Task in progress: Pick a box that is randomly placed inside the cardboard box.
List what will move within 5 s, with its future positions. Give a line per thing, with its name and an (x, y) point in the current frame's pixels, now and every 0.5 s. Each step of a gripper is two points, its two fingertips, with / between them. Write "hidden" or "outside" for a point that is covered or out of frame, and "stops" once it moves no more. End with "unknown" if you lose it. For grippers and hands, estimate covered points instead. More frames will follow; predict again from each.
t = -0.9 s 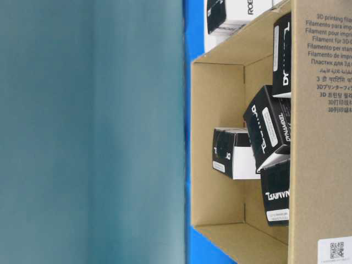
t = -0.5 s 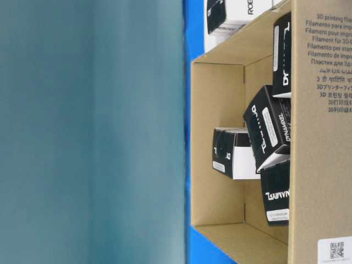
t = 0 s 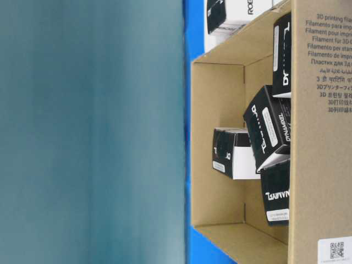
black robot gripper: outside outside (205, 68)/(199, 73) (217, 113)/(209, 116) (217, 151)/(213, 150) (224, 154)/(220, 153) (232, 156)/(227, 153) (240, 157)/(234, 154) (234, 156)/(229, 154) (229, 155)/(224, 153) (225, 155)/(219, 150)

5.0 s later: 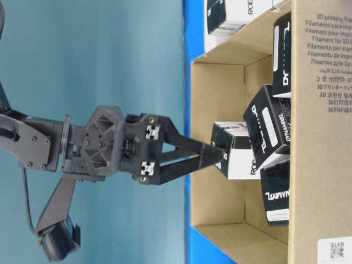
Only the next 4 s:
black and white Dynamixel box: (240, 150) (240, 154) (241, 159) hidden hidden hidden hidden (260, 0) (260, 0)
black robot gripper: (225, 155)/(218, 150) (241, 160)/(232, 153) (256, 165)/(247, 155) outside outside outside outside outside outside

